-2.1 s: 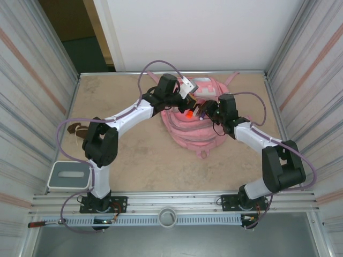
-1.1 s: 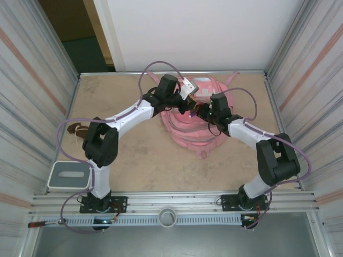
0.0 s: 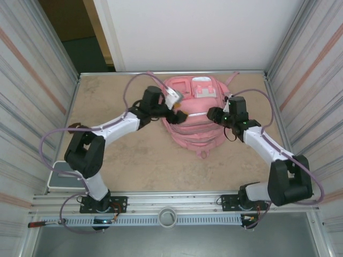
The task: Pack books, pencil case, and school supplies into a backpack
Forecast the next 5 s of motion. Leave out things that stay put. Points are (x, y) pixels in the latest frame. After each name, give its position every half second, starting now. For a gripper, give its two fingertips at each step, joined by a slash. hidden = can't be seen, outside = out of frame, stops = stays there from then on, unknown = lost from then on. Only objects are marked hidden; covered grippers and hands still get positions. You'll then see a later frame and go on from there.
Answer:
pink backpack: (196, 112) (196, 112) (195, 112) (185, 109) (183, 109) (181, 109) (181, 109) (180, 110) (180, 110) (183, 111) (185, 111)
robot's left gripper: (181, 107)/(188, 115) (171, 104)/(180, 106) (175, 109)/(181, 110) (170, 121)/(176, 122) (165, 120)/(173, 124) (169, 114)/(171, 127) (174, 115)/(173, 127) (174, 121)/(172, 127) (177, 123)/(177, 125) (184, 123)/(184, 124) (186, 124)/(186, 125)
robot's right gripper: (210, 110)/(216, 113) (214, 111)/(222, 114) (210, 111)/(217, 115) (200, 97)/(207, 99) (202, 95)/(210, 96) (210, 111)/(218, 113) (210, 113)/(218, 115) (210, 114)/(219, 115) (209, 116)/(217, 118) (193, 128)/(201, 127) (187, 127)/(195, 125)

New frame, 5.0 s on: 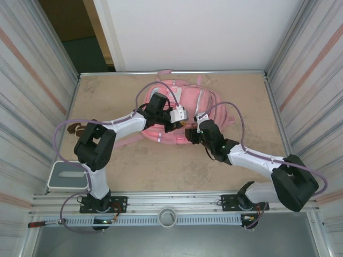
pink backpack: (185, 111) (185, 111) (185, 111) (185, 111) (183, 111) (183, 111) (183, 111) (181, 112) (180, 112) (178, 113) (176, 113)
robot's left gripper: (186, 124)/(186, 125) (186, 125)/(186, 125) (185, 125)/(185, 125) (184, 124)/(184, 124) (183, 123)/(183, 124) (183, 124)/(183, 125) (183, 124)/(183, 125) (181, 123)/(181, 123) (181, 117)/(182, 127) (187, 122)/(187, 131) (184, 125)/(184, 127)
robot's right gripper: (187, 127)/(195, 125) (189, 126)/(194, 125) (192, 126)/(194, 125) (194, 125)/(195, 124) (202, 124)/(203, 124) (200, 127)/(203, 127) (202, 128)/(203, 128) (206, 125)/(206, 125) (202, 126)/(203, 126) (192, 128)/(192, 128) (194, 127)/(194, 127)

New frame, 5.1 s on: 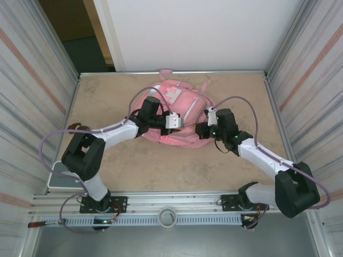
robot's left gripper: (183, 125)/(183, 127) (176, 120)/(176, 128) (187, 122)/(188, 135) (187, 126)/(187, 128) (175, 123)/(175, 126) (165, 114)/(166, 125) (181, 117)/(182, 128) (172, 121)/(172, 125) (166, 119)/(167, 123) (166, 120)/(166, 122) (165, 118)/(166, 126)
robot's right gripper: (196, 124)/(196, 124) (199, 121)/(199, 121) (197, 121)/(197, 121) (197, 124)/(198, 124) (202, 118)/(202, 118) (200, 118)/(200, 118) (190, 121)/(190, 121) (197, 122)/(197, 122) (196, 123)/(197, 123) (201, 122)/(201, 122) (201, 122)/(202, 122)

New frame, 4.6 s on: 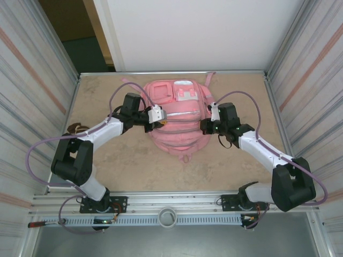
robot's left gripper: (166, 120)/(166, 122) (169, 118)/(170, 129) (185, 118)/(185, 129) (185, 124)/(185, 125) (177, 123)/(177, 124) (174, 123)/(173, 125) (190, 124)/(190, 128) (173, 99)/(181, 115) (120, 101)/(138, 108) (106, 110)/(125, 113) (96, 120)/(116, 120)
robot's right gripper: (202, 122)/(202, 122) (200, 122)/(200, 122) (194, 125)/(194, 125) (201, 125)/(201, 125) (202, 119)/(202, 119) (200, 120)/(203, 120) (219, 110)/(231, 112) (232, 107)/(252, 112) (238, 114)/(258, 120) (236, 120)/(255, 124) (235, 117)/(254, 122)

